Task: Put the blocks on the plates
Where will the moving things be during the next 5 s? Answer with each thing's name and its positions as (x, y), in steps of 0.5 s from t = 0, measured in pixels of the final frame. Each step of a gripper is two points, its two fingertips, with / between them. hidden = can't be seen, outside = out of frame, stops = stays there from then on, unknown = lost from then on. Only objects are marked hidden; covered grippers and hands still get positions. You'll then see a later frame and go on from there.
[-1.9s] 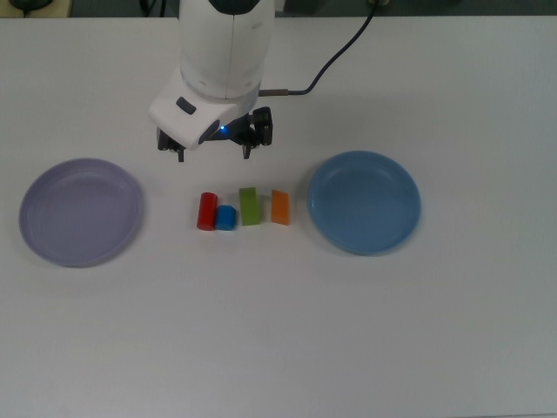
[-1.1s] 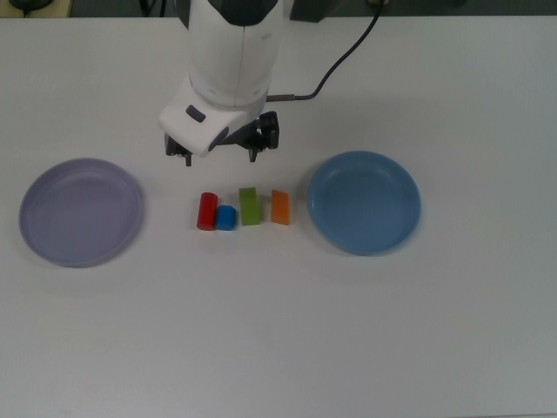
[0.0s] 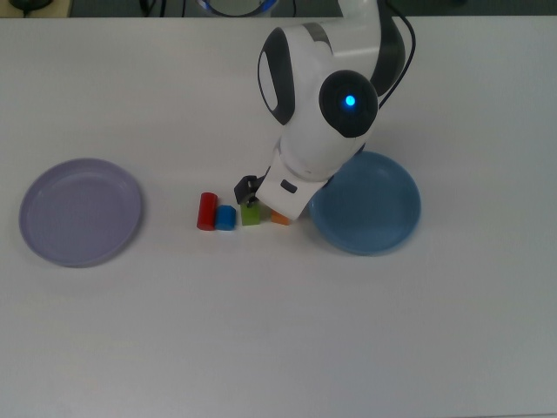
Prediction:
orange block: (280, 207) (280, 207) (280, 207) (278, 208) (279, 208) (322, 202) (343, 207) (344, 211) stops
red cylinder: (207, 212) (207, 212) (206, 212) (188, 210) (160, 208) (155, 207) (159, 206) (152, 207) (156, 207) (158, 206) (153, 206)
gripper: (250, 202)/(298, 193) (248, 209)/(294, 201) (260, 210)/(294, 203) (267, 209)/(284, 206) (267, 210)/(284, 207) (302, 202)/(319, 198) (333, 199)/(349, 194) (334, 213)/(357, 205) (271, 185)/(320, 180) (240, 191)/(287, 187) (225, 197)/(264, 194)

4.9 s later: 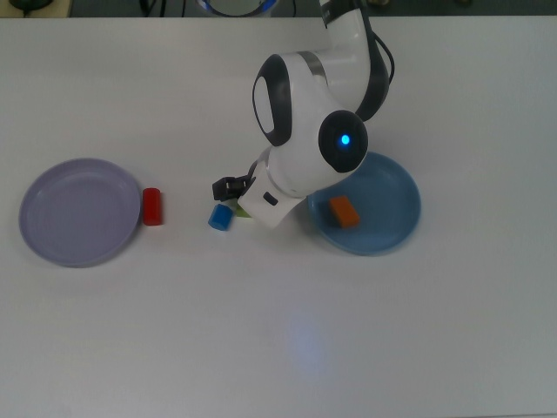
green block: (246, 199) (246, 201) (273, 203) (316, 195) (352, 184) (366, 188) (365, 195) stops
blue plate: (364, 203) (364, 203) (364, 203) (377, 200) stops
gripper: (223, 197)/(267, 193) (235, 198)/(255, 196) (253, 201)/(269, 198) (310, 191)/(326, 186) (332, 182)/(348, 177) (350, 183)/(364, 177) (355, 196)/(367, 190) (338, 198)/(375, 185) (240, 190)/(291, 186) (152, 191)/(205, 191) (141, 194)/(190, 195)

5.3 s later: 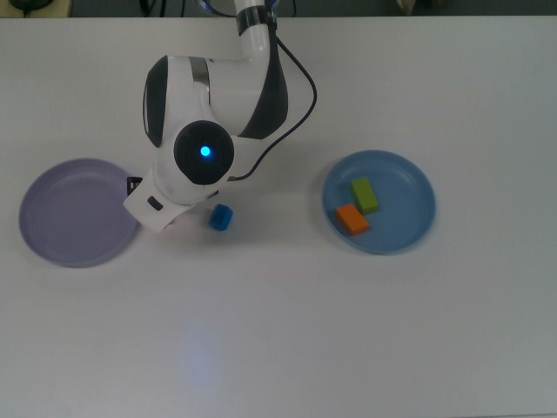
red cylinder: (166, 206) (171, 207) (149, 205) (121, 211) (104, 224) (87, 223) (80, 221) (61, 218) (46, 212) stops
gripper: (146, 195)/(186, 196) (159, 197)/(176, 197) (151, 199)/(170, 198) (89, 193)/(109, 195) (94, 212)/(114, 213) (76, 202)/(125, 204) (193, 200)/(246, 196) (214, 208)/(266, 219) (197, 208)/(245, 222) (203, 215)/(231, 223) (205, 218)/(224, 224)

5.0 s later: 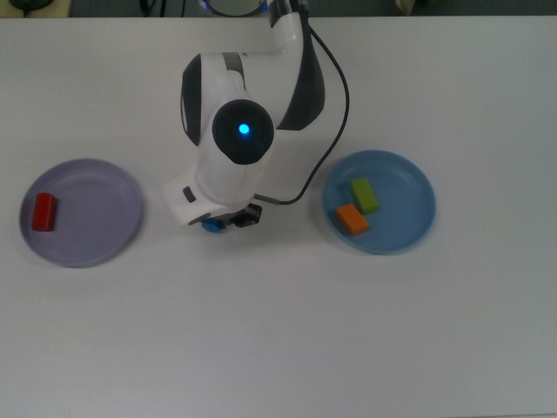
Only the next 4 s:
short blue cylinder: (214, 220) (140, 217) (117, 216) (114, 219) stops
gripper: (205, 218)/(224, 224) (134, 213)/(154, 222) (102, 206)/(121, 215) (70, 194)/(114, 216) (111, 186)/(167, 206) (182, 147)/(243, 162) (198, 145)/(259, 155) (210, 145)/(271, 153) (211, 145)/(272, 153)

